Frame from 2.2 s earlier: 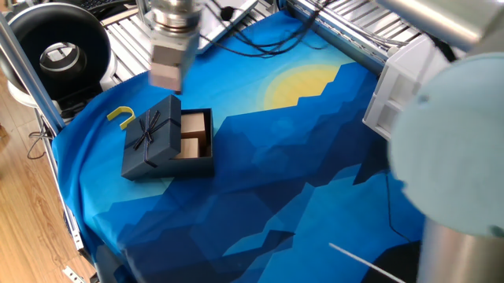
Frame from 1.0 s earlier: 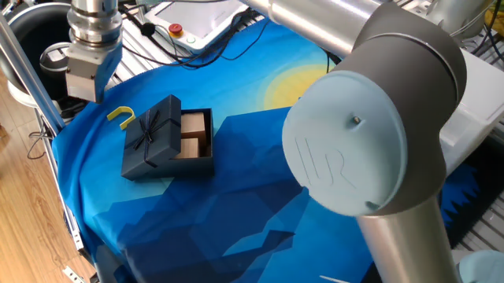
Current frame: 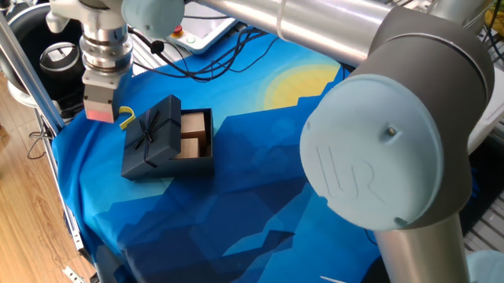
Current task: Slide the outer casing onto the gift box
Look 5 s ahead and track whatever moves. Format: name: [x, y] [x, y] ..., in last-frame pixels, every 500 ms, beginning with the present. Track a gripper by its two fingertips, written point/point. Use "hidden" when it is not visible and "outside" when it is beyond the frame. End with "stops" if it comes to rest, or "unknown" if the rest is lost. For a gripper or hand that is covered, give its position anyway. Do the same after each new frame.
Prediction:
gripper: [112, 118]/[113, 115] [116, 119]/[117, 117] [123, 125]/[124, 123] [115, 130]/[116, 127] [111, 137]/[112, 135] [114, 142]/[115, 140] [111, 145]/[111, 142] [108, 146]/[109, 144] [117, 147]/[118, 144] [118, 146]/[119, 144] [117, 143]/[118, 140]

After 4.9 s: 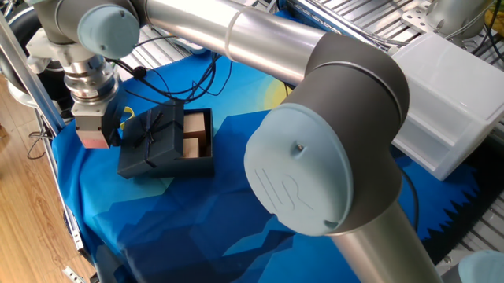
gripper: [117, 144]/[117, 141] [121, 140]/[122, 138] [110, 139]/[111, 136] [105, 140]/[106, 137] [112, 141]/[113, 138] [111, 142]/[112, 140] [103, 146]/[104, 144] [108, 151]/[109, 149] [114, 152]/[115, 150] [117, 153]/[118, 150] [118, 151]/[119, 149]

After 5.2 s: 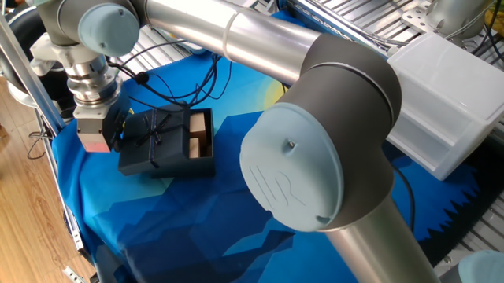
dark gift box lid with ribbon: [155, 139] [157, 139] [158, 139] [159, 138] [161, 138] [164, 137] [166, 137] [168, 136] [172, 136] stops
gripper: [119, 150]/[120, 148] [120, 149]/[121, 147] [121, 149]/[122, 146] [122, 148]/[123, 146] [124, 148]/[124, 146] [126, 147]/[127, 145] [127, 146]/[128, 144] [130, 144]/[131, 142] [134, 144]/[135, 142] stops

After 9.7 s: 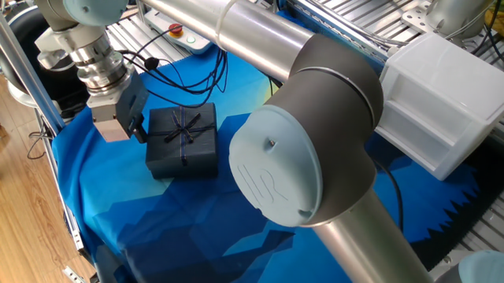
gripper: [144, 141]/[145, 139] [142, 138]/[143, 136] [146, 130]/[147, 128] [157, 124]/[158, 122] [154, 120]/[155, 118] [155, 115]/[155, 113] [180, 111]/[180, 109] [196, 106]/[196, 104] [205, 104]/[205, 102] [207, 104]/[207, 102] [209, 104]/[209, 102]

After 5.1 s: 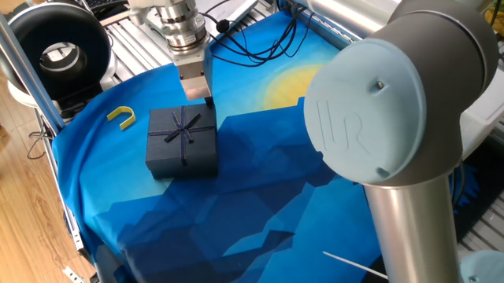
gripper: [209, 103]/[209, 102] [211, 103]/[212, 101] [211, 104]/[211, 102] [211, 104]/[211, 102] [203, 104]/[203, 102] [166, 102]/[167, 100] [142, 92]/[143, 91] [105, 71]/[107, 69] [102, 70]/[105, 69] [110, 72]/[112, 70] [119, 77]/[122, 75]

